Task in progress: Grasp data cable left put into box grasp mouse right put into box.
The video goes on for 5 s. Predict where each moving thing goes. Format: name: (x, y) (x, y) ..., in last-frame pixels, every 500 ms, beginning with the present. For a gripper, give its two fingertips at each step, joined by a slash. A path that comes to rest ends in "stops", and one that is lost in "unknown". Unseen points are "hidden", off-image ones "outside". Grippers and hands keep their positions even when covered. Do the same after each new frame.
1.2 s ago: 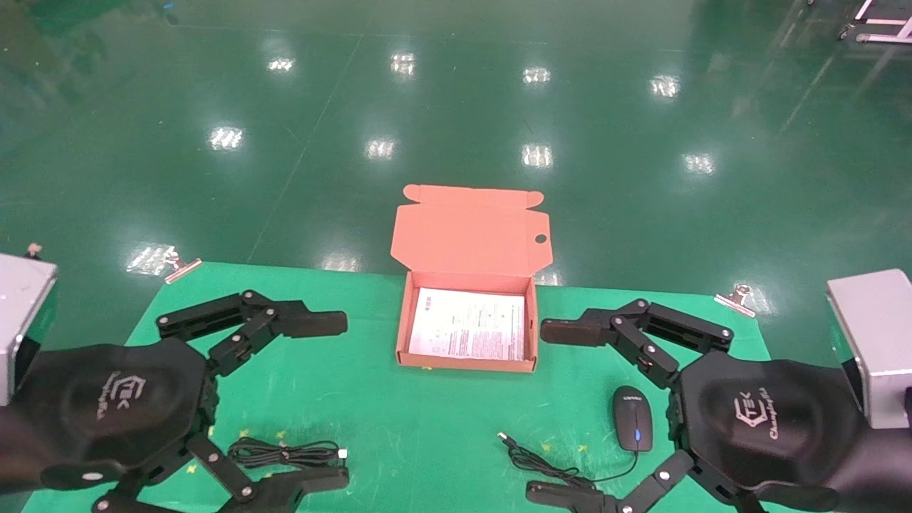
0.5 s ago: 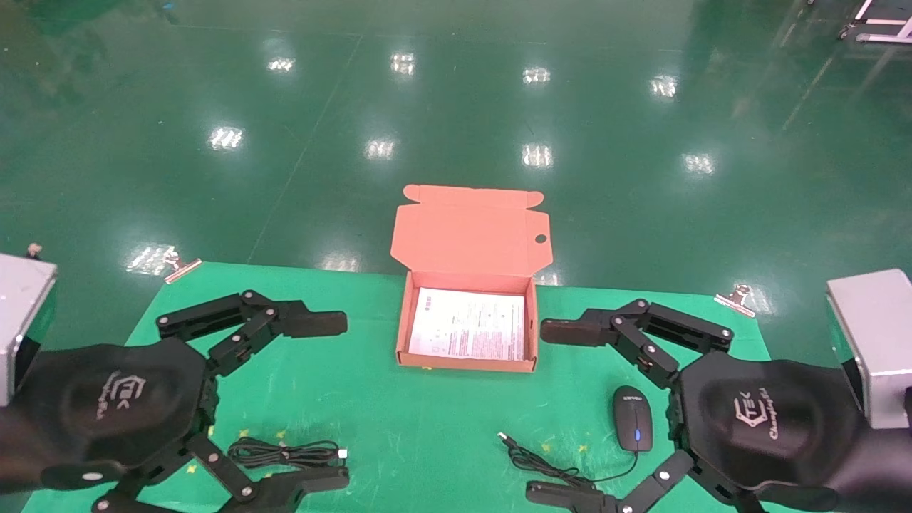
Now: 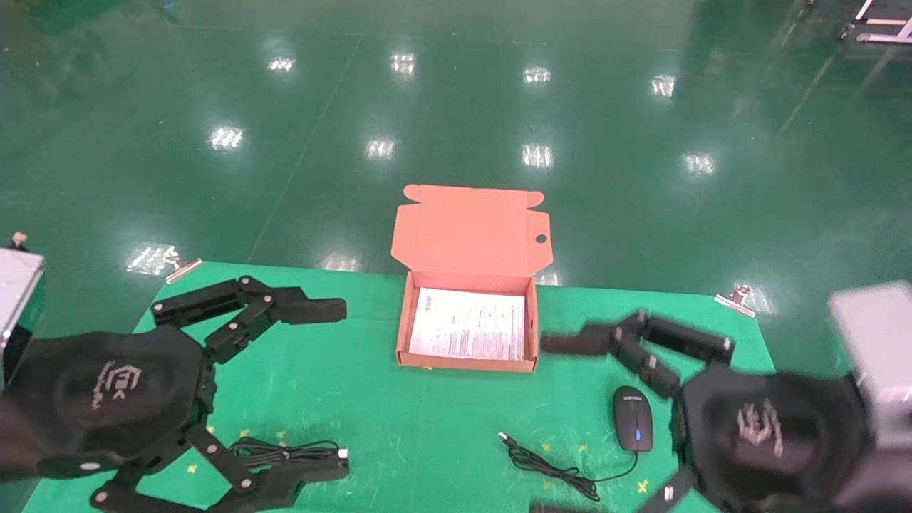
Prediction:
coiled black data cable: (286, 456) (286, 456) (286, 456) (286, 456) (286, 456) (286, 456) (286, 456) (290, 454) (276, 431) (294, 308) (335, 192)
black wired mouse: (626, 426) (626, 426) (626, 426) (626, 426) (626, 426) (626, 426) (626, 426) (625, 425) (622, 412) (560, 313) (502, 210)
robot's left gripper: (343, 476)/(345, 356) outside/(354, 430) (281, 500)/(310, 434) (271, 485)/(286, 426) (285, 487)/(289, 431) (283, 487)/(286, 432) (286, 482)/(288, 436) (289, 472)/(290, 447) (280, 446)/(281, 437) (288, 309)/(289, 302) (334, 201)/(333, 193)
robot's right gripper: (554, 506)/(554, 383) outside/(564, 489) outside/(613, 503) outside/(605, 475) outside/(577, 464) (580, 509)/(568, 452) (577, 504)/(567, 459) (571, 492)/(567, 472) (576, 449)/(575, 443) (561, 287)/(562, 282) (487, 158)/(488, 153)

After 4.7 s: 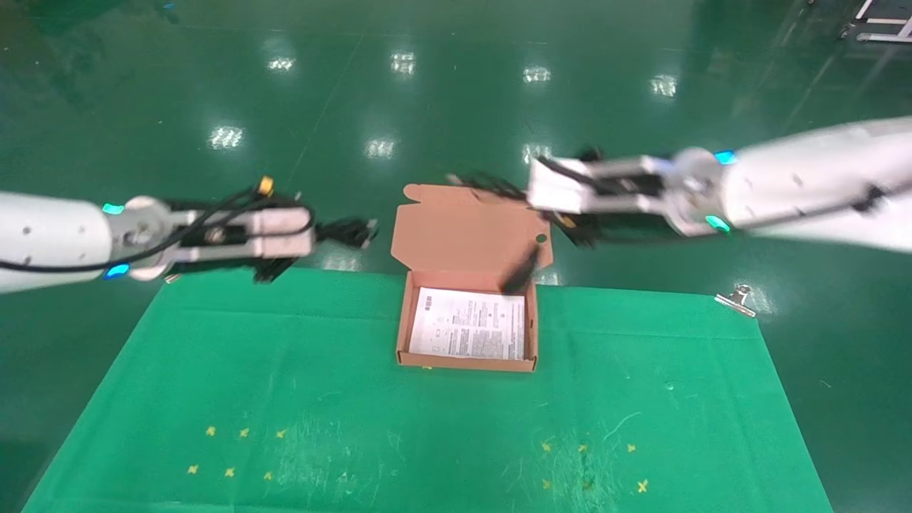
coiled black data cable: (314, 235) (349, 164) (316, 204) (264, 215) (258, 215) (253, 215) (316, 241) (396, 272) (450, 299) (466, 304) (463, 305)
black wired mouse: (519, 254) (492, 181) (469, 192) (456, 275) (451, 296) (447, 318) (450, 326) (455, 331) stops
robot's left gripper: (310, 253)/(310, 245) (339, 186)/(339, 178) (309, 210)/(309, 202) (257, 224)/(257, 217) (242, 225)/(242, 217) (242, 225)/(242, 218) (283, 248)/(284, 240) (380, 281)/(381, 274) (444, 306)/(445, 300) (459, 310)/(460, 303) (451, 302)/(453, 287)
robot's right gripper: (530, 221)/(531, 216) (468, 139)/(468, 134) (440, 162)/(440, 157) (430, 232)/(431, 227) (431, 279)/(431, 274) (462, 300)/(463, 296) (479, 288)/(482, 277) (541, 280)/(547, 246) (597, 281)/(607, 224) (618, 287)/(627, 223) (616, 279)/(625, 215)

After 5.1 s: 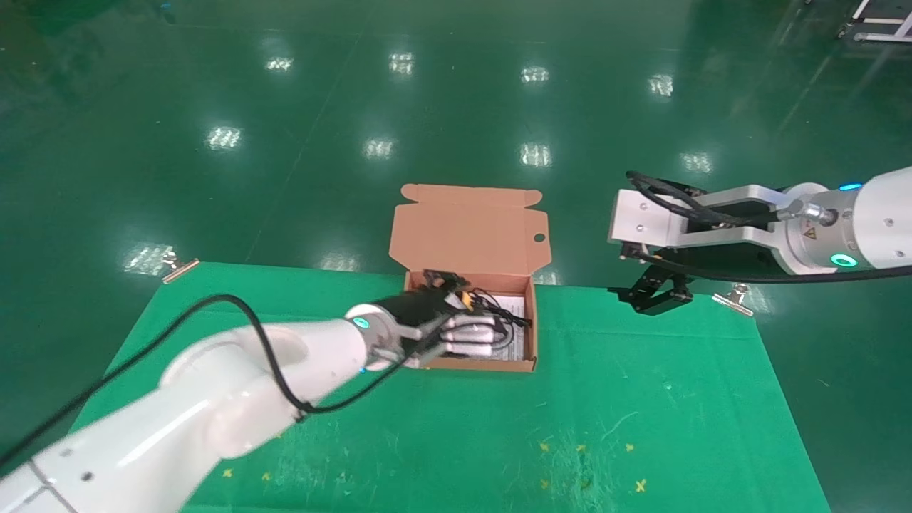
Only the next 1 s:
robot's left gripper: (447, 290)/(448, 272) (421, 258)/(419, 220) (401, 326)/(388, 277)
robot's right gripper: (615, 270)/(625, 205) (609, 244)/(615, 175) (565, 321)/(574, 252)

